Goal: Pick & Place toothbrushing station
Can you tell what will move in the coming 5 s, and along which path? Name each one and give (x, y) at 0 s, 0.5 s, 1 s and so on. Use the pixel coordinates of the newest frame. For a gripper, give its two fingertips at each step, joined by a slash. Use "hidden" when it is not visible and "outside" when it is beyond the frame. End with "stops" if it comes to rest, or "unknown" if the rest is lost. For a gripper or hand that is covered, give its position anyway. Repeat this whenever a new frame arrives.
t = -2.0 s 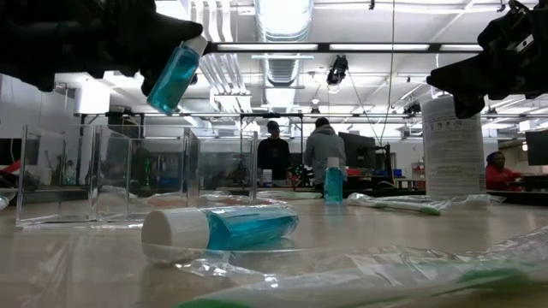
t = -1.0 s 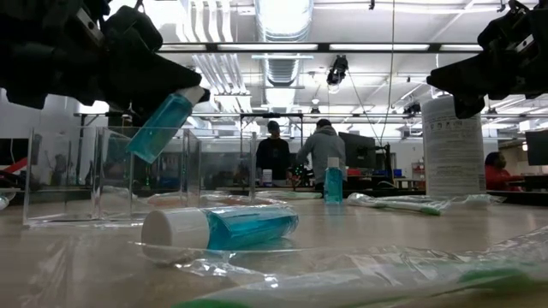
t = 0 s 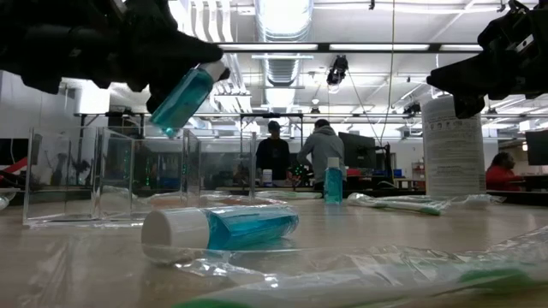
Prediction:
small blue mouthwash bottle: (187, 99) (193, 123) (174, 167) stops
robot's left gripper: (226, 74)/(221, 58) (234, 97)/(230, 82) (236, 94)/(231, 76) (229, 56)/(224, 39) (211, 33)/(219, 13) (161, 35)/outside (118, 32)/outside (146, 83)/(178, 24) (133, 162)/(174, 114) (146, 206)/(182, 166) (148, 224)/(182, 189)

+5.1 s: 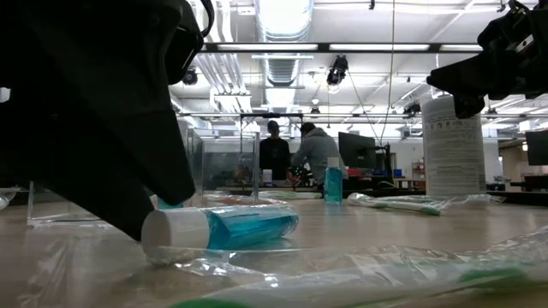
robot's left gripper: (149, 223)/(180, 190) (134, 229)/(158, 204) (160, 207)/(208, 162) (140, 229)/(193, 190) (156, 219)/(203, 177) (189, 87)/(226, 5) (195, 80)/outside (199, 79)/(229, 1) (185, 95)/(209, 31) (158, 114)/(176, 60) (157, 113)/(175, 59)
robot's right gripper: (430, 77)/(427, 81) (430, 77)/(427, 81) (430, 77)/(427, 81) (430, 77)/(427, 81) (430, 77)/(427, 81) (430, 77)/(427, 81) (433, 69)/(429, 74) (439, 35)/(432, 43) (410, 51)/(403, 60) (363, 83)/(356, 94) (348, 116)/(340, 129)

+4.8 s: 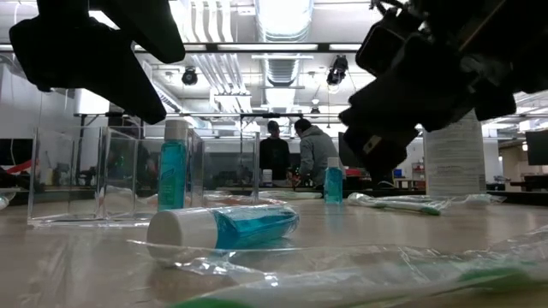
small blue mouthwash bottle: (221, 233) (221, 233) (221, 233) (217, 233) (204, 236) (185, 239) (175, 242) (171, 242) stops
robot's left gripper: (157, 113)/(175, 59) (155, 115)/(172, 62) (150, 115)/(166, 62) (150, 115)/(165, 62) (150, 115)/(165, 62) (142, 113)/(153, 57) (143, 111)/(156, 54) (143, 108)/(156, 50) (148, 106)/(161, 49) (148, 106)/(161, 49) (140, 109)/(157, 46)
robot's right gripper: (352, 105)/(344, 117) (313, 143)/(306, 156) (287, 177)/(283, 186) (285, 212)/(282, 217) (261, 218)/(260, 222) (212, 190)/(213, 196) (208, 165)/(208, 173) (282, 43)/(277, 54) outside outside outside

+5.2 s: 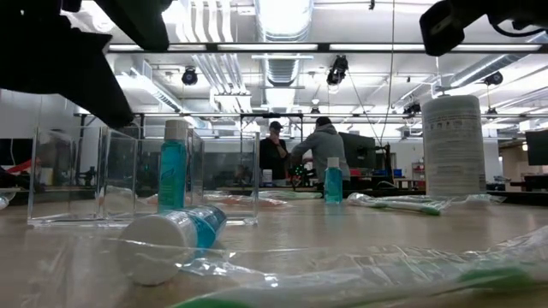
robot's left gripper: (119, 117)/(152, 49) (97, 128)/(143, 72) (100, 126)/(143, 68) (100, 126)/(142, 68) (104, 126)/(145, 70) (105, 126)/(144, 69) (107, 124)/(147, 65) (108, 123)/(148, 63) (116, 124)/(162, 68) (123, 113)/(181, 50) (118, 86)/(181, 3)
robot's right gripper: outside outside (430, 8)/(420, 16) outside/(433, 6) outside outside/(443, 2) stops

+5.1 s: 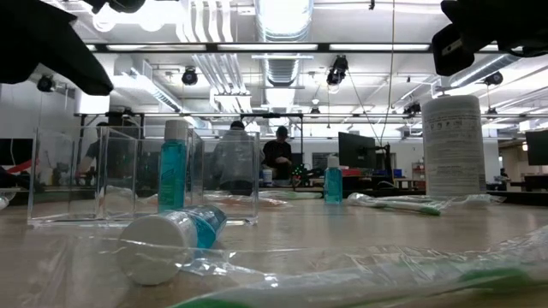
robot's left gripper: (106, 84)/outside (98, 69)/outside (124, 48)/outside (112, 103)/(173, 15) (100, 163)/(173, 89) (85, 219)/(174, 150) (90, 252)/(194, 182) (112, 252)/(209, 190) (86, 262)/(194, 198) (110, 253)/(216, 185) (134, 240)/(200, 197)

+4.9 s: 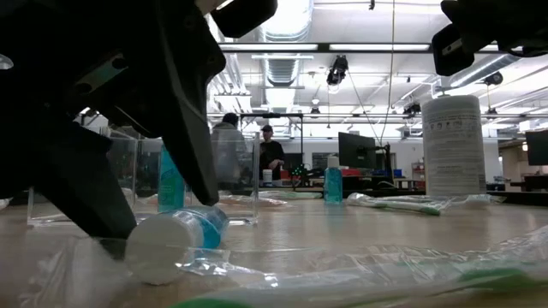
small blue mouthwash bottle: (176, 242) (174, 242) (175, 242) (175, 242) (175, 242) (161, 240) (154, 236) stops
robot's left gripper: (131, 241)/(203, 195) (124, 241)/(191, 198) (103, 205)/(169, 162) (239, 127)/(279, 79) (197, 185)/(250, 130) (165, 201)/(221, 148) (68, 205)/(119, 169) (96, 148)/(90, 107) (130, 142)/(90, 133) (118, 198)/(50, 204) (124, 203)/(61, 208)

